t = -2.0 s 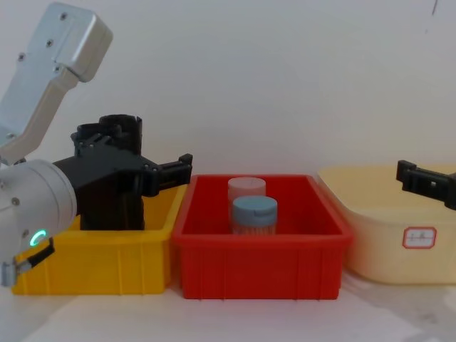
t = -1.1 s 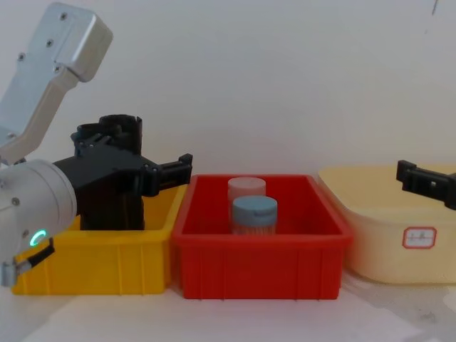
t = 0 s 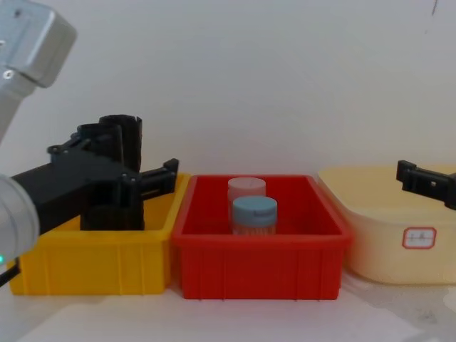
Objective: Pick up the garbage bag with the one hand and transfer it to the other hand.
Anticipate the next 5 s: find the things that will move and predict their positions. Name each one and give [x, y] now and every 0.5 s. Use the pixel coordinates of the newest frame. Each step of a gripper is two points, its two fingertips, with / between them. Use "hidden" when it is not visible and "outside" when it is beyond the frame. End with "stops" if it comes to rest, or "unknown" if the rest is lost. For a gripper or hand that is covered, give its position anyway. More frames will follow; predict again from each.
black garbage bag roll: [102, 195] [102, 195] [102, 195] [102, 195] [102, 195] [102, 195] [102, 195] [110, 195] [138, 155] [169, 104] [208, 61]
robot's left gripper: [117, 139]/[179, 166] [60, 139]/[127, 164] [33, 145]/[101, 164] [41, 151]/[105, 166] [55, 147]/[115, 160] [73, 143]/[129, 154] [93, 147]/[139, 157] [118, 148]/[143, 154] [129, 131]/[149, 136] [164, 54]/[183, 60] outside/[239, 6]

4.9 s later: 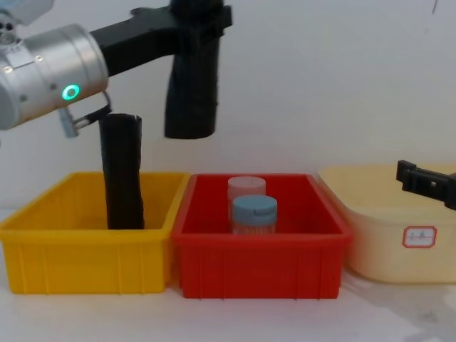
black garbage bag roll: [195, 63] [262, 53] [334, 53] [383, 61] [398, 68] [400, 72] stops
robot's left gripper: [207, 8]/[226, 14] outside outside outside outside outside stops
robot's right gripper: [398, 168]/outside [398, 168]/outside [398, 168]/outside [398, 162]/outside [400, 153]/outside [394, 155]/outside [376, 158]/[440, 128] [369, 146]/[432, 109] [374, 131]/[436, 100] [372, 119]/[434, 92] [360, 123]/[420, 95]

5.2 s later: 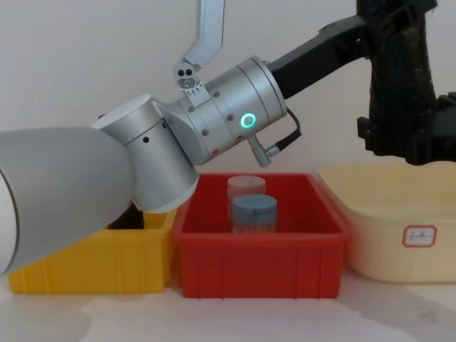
black garbage bag roll: [400, 73] [400, 71] [402, 70] [411, 70] [440, 74] [453, 87] [453, 129] [453, 171] [419, 210] hidden hidden
robot's left gripper: outside outside outside outside outside outside outside outside [332, 5]/[387, 5] [258, 25]/[313, 32] [201, 41]/[256, 52]
robot's right gripper: [359, 125]/[415, 98] [370, 116]/[403, 101] [371, 115]/[404, 100] [380, 116]/[412, 102] [406, 121]/[439, 110] [431, 134]/outside [434, 154]/outside [430, 148]/outside [408, 141]/outside [381, 147]/[436, 129] [357, 156]/[410, 136]

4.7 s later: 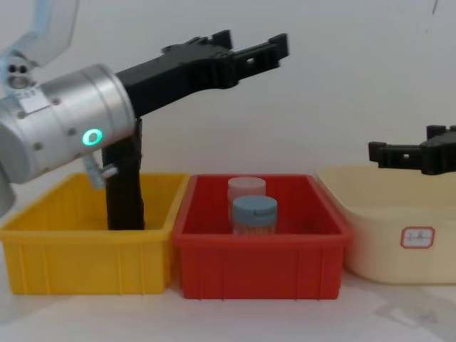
blue-lidded toothpick jar: [254, 232] [254, 232] [254, 232] [254, 232] [254, 232] [254, 232] [254, 232] [255, 232] [258, 230] [261, 226] [270, 202]
robot's left gripper: [231, 33]/[286, 42] [188, 44]/[243, 56] [175, 46]/[231, 59] [171, 47]/[227, 60] stops
robot's right gripper: [371, 150]/[426, 132] [346, 160]/[397, 139] [308, 177]/[356, 154] [268, 198]/[314, 173] [251, 201]/[297, 175] [243, 209]/[288, 182] [240, 213]/[284, 187] [238, 219]/[281, 193] [240, 219]/[276, 199] [248, 216]/[277, 201] [252, 193]/[282, 181]

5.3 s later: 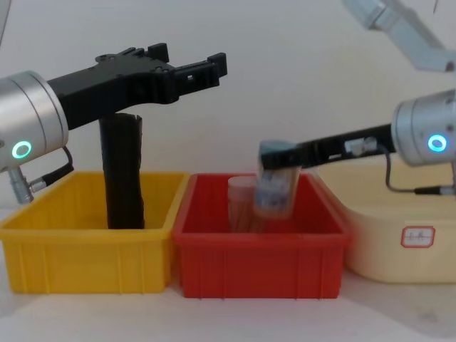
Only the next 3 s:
blue-lidded toothpick jar: [276, 180] [318, 125] [362, 113] [388, 137] [396, 161] [401, 183] [406, 204]
robot's right gripper: [264, 161]/[294, 153] [307, 105]/[338, 103] [354, 91]/[384, 86] [377, 123]/[407, 112] [377, 152]/[419, 134] [374, 141]/[420, 127] [358, 137]/[405, 123]

